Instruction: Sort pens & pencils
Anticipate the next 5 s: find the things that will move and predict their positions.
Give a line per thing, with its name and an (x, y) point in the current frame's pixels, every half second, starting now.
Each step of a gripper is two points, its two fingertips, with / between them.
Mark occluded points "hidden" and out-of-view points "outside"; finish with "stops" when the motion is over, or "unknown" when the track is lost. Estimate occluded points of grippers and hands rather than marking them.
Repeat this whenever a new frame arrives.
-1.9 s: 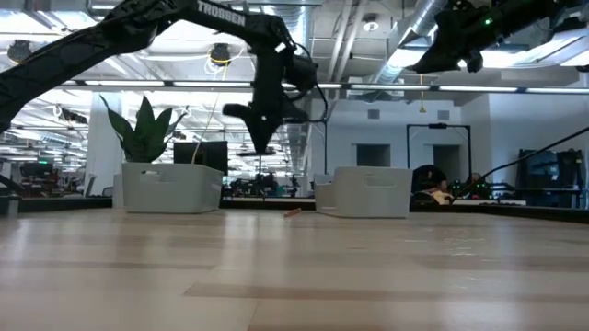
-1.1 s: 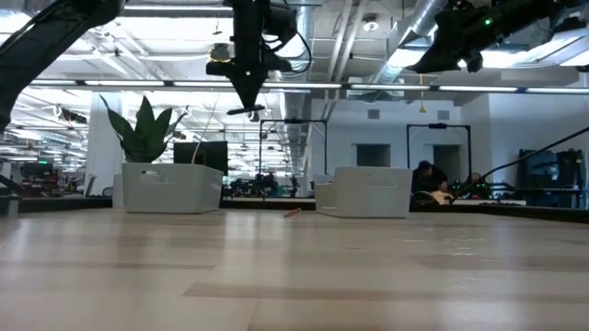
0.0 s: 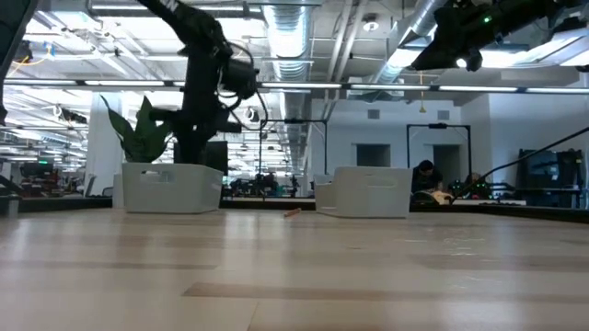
robot's left gripper: (188, 165)/(190, 165) (193, 178)/(195, 179) (196, 178)/(198, 179) (196, 179)/(201, 179) (200, 162)/(205, 163) (237, 96)/(241, 95) (274, 70)/(279, 67) (283, 126)/(288, 124) (278, 171)/(289, 169) (285, 192)/(299, 190) (280, 204)/(294, 203)
robot's right gripper: (412, 65)/(416, 68) (412, 65)/(416, 68) (412, 65)/(416, 68) (412, 65)/(416, 68) (412, 65)/(416, 68) (410, 60)/(415, 64) (410, 59)/(415, 64) (407, 56)/(411, 60) (405, 52)/(408, 57) stops

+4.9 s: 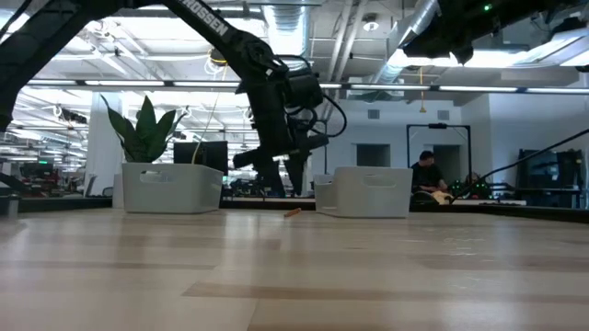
orange pencil: (293, 212) (292, 212) (279, 212) (266, 211) (255, 210) stops
robot's left gripper: (284, 197)/(298, 196) (278, 217)/(293, 216) (268, 219)/(283, 218) (249, 206)/(263, 208) (249, 208)/(261, 211) (239, 204)/(250, 209) (243, 208)/(255, 210) (244, 208)/(257, 209) (245, 211)/(258, 212) (249, 213)/(259, 214) (250, 213)/(257, 214)

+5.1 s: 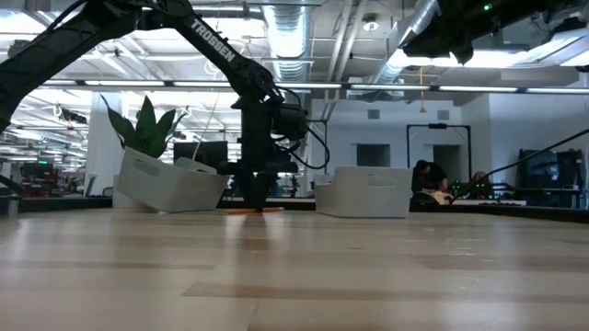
orange pencil: (254, 211) (255, 209) (256, 199) (269, 170) (300, 131) (345, 120) (352, 143) (354, 163) (353, 167) hidden hidden
robot's left gripper: (251, 213)/(256, 214) (253, 214)/(254, 214) (254, 200)/(255, 200) (270, 167)/(272, 167) (305, 131)/(307, 130) (342, 120)/(344, 119) (353, 152)/(355, 151) (350, 169)/(352, 168) (350, 170)/(352, 169) (349, 170)/(353, 168) (348, 152)/(352, 150)

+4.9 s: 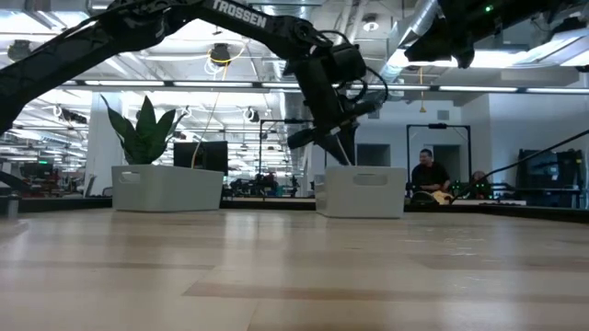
robot's left gripper: (349, 164)/(354, 163) (312, 80)/(316, 78) outside (177, 32)/(180, 31) (148, 77)/(150, 75) (147, 109)/(149, 107) (146, 117)/(149, 115) (145, 120)/(147, 119) (142, 130)/(144, 129) stops
robot's right gripper: (405, 54)/(408, 60) (410, 45)/(413, 51) (436, 21)/(440, 28) (452, 28)/(455, 35) (462, 47)/(465, 54) (454, 79)/(458, 85) (452, 100)/(456, 106) (451, 113)/(455, 118) stops

